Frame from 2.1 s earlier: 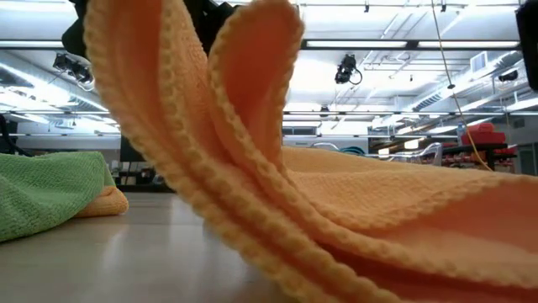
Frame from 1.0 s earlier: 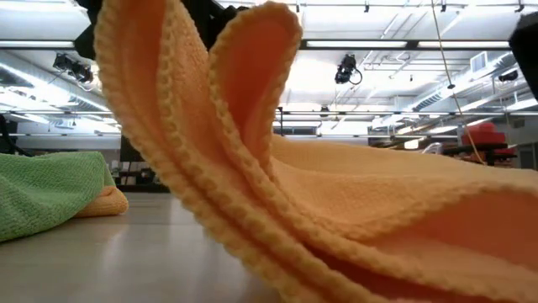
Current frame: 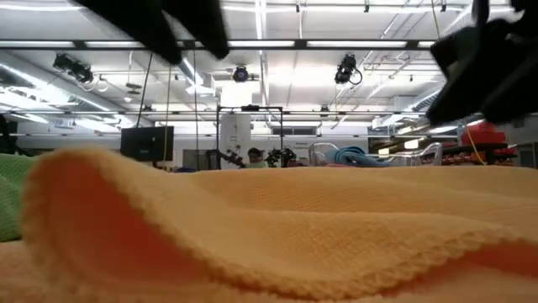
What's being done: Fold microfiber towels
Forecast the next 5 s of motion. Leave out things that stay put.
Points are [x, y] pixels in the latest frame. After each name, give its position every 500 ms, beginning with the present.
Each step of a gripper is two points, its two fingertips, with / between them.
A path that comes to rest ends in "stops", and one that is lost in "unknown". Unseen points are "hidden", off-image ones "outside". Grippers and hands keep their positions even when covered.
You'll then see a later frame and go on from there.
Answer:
orange microfiber towel: [286, 236] [307, 225] [328, 214] [340, 208] [340, 208] [338, 208] [332, 207] [330, 206] [330, 206] [330, 208] [394, 203]
robot's left gripper: [224, 56]/[179, 61] [306, 68]/[295, 57] [298, 112]/[283, 111] [235, 143]/[206, 153] [246, 174]/[214, 190] [240, 142]/[239, 142] [193, 171]/[191, 171] [227, 147]/[190, 157] [289, 184]/[282, 194] [294, 206]/[293, 215] [295, 158]/[292, 160]
robot's right gripper: [480, 114]/[429, 117] [375, 206]/[363, 197] [322, 154]/[322, 151] [363, 94]/[355, 100] [378, 73]/[370, 79] [378, 74]/[371, 81] [379, 74]/[371, 81] [385, 118]/[378, 124] [394, 171]/[389, 181] [399, 211]/[394, 218] [441, 198]/[440, 198]

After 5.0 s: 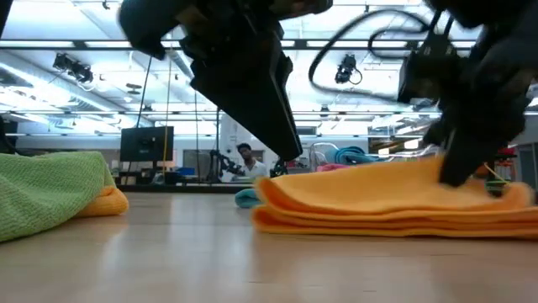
orange microfiber towel: [399, 203] [428, 193] [432, 185] [425, 178] [420, 178] [392, 200] [404, 203] [424, 204] [415, 218] [425, 226] [428, 227]
robot's left gripper: [296, 156]/[293, 159] [331, 139]/[334, 140] [364, 148]/[380, 137] [353, 189]/[362, 176] [330, 198]/[334, 188] [324, 193]/[328, 188] [346, 192]/[352, 186] [358, 191]/[365, 185] [296, 174]/[286, 187] [373, 132]/[332, 170] [367, 207]/[324, 260]
robot's right gripper: [444, 191]/[443, 191] [480, 176]/[479, 176] [468, 155]/[466, 154] [447, 138]/[445, 137] [449, 135]/[447, 134] [451, 156]/[439, 152] [423, 117]/[405, 119] [462, 232]/[432, 221] [506, 238]/[461, 224] [500, 231]/[460, 218] [496, 228]/[457, 216]

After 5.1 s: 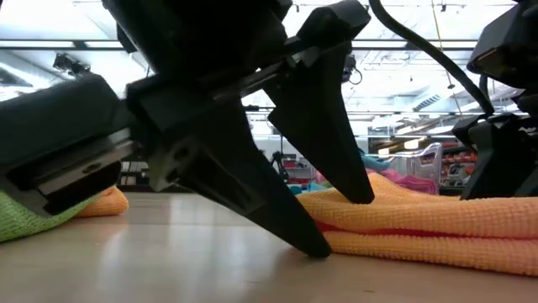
orange microfiber towel: [429, 227] [435, 201] [442, 174] [447, 163] [449, 174] [450, 189] [449, 198] [448, 200] stops
robot's left gripper: [366, 208]/[326, 259] [342, 234]/[336, 244] [384, 147]/[384, 145] [417, 110]/[419, 105] [406, 144]/[409, 140] [397, 179]/[399, 177] [390, 198]/[392, 197] [386, 161]/[396, 158] [438, 144]/[443, 156] [399, 164]/[398, 172] [387, 187]/[389, 191]
robot's right gripper: [496, 227]/[457, 216] [495, 225]/[456, 214] [456, 111]/[428, 125] outside/[516, 166] [529, 152]/[505, 152] [523, 211]/[507, 205] [528, 227]/[515, 222] [536, 229]/[524, 224] [536, 227]/[524, 222] outside outside/[533, 133]

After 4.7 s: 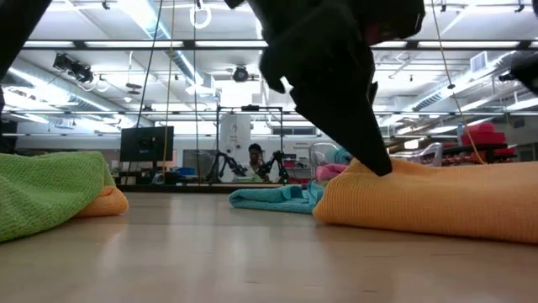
orange microfiber towel: [446, 200] [446, 205] [446, 205] [446, 204] [446, 203] [447, 170] [447, 147] [446, 147] [437, 134] [412, 88] [377, 93]
robot's left gripper: [387, 169]/[387, 174] [384, 202]/[387, 208] [382, 214]/[385, 221] [385, 215]/[388, 221] [383, 187]/[384, 190] [411, 116]/[432, 112] [413, 151]/[451, 168] [420, 171]/[441, 187] [413, 149]/[415, 150] [387, 101]/[388, 102] [370, 96]/[371, 96]
robot's right gripper: outside outside/[520, 154] outside/[504, 173] outside/[468, 178] [521, 206]/[516, 203] [505, 120]/[501, 119] [489, 119]/[484, 118] [488, 118]/[482, 118] [532, 80]/[489, 86] [476, 20]/[459, 26] [450, 18]/[444, 20]

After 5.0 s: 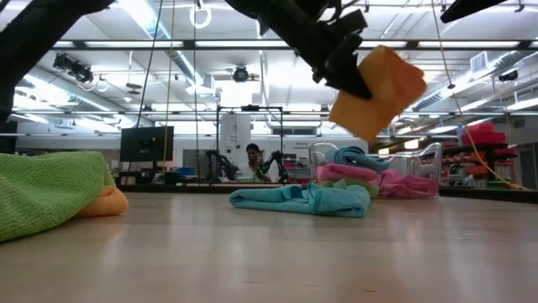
orange microfiber towel: [377, 93] [370, 86] [359, 112] [362, 98] hidden hidden hidden hidden hidden hidden hidden
robot's left gripper: [370, 96]/[371, 96] [366, 82]/[367, 83] [356, 108]/[357, 109] [354, 101]/[354, 101] [362, 64]/[363, 63] outside outside outside outside outside outside
robot's right gripper: [450, 18]/[444, 20] [431, 4]/[431, 5] [411, 27]/[417, 22] [436, 35]/[433, 40] [434, 48]/[429, 51] outside outside outside outside outside outside

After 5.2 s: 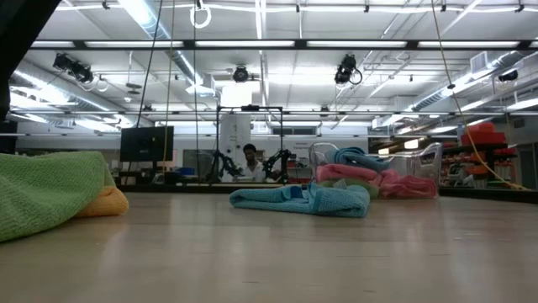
orange microfiber towel: hidden hidden hidden hidden [393, 4] [401, 38] [396, 85] [400, 132] [404, 146] [407, 159] [407, 173]
robot's left gripper: outside outside outside outside outside [326, 66]/[326, 66] [326, 108]/[326, 110] [325, 118]/[324, 120] [306, 145]/[306, 145] [251, 128]/[251, 128] [248, 131]/[247, 131]
robot's right gripper: outside outside outside outside outside [412, 43]/[412, 44] [398, 86]/[399, 86] [403, 134]/[404, 134] [408, 137]/[410, 137] [410, 154]/[412, 153] [388, 177]/[394, 174]

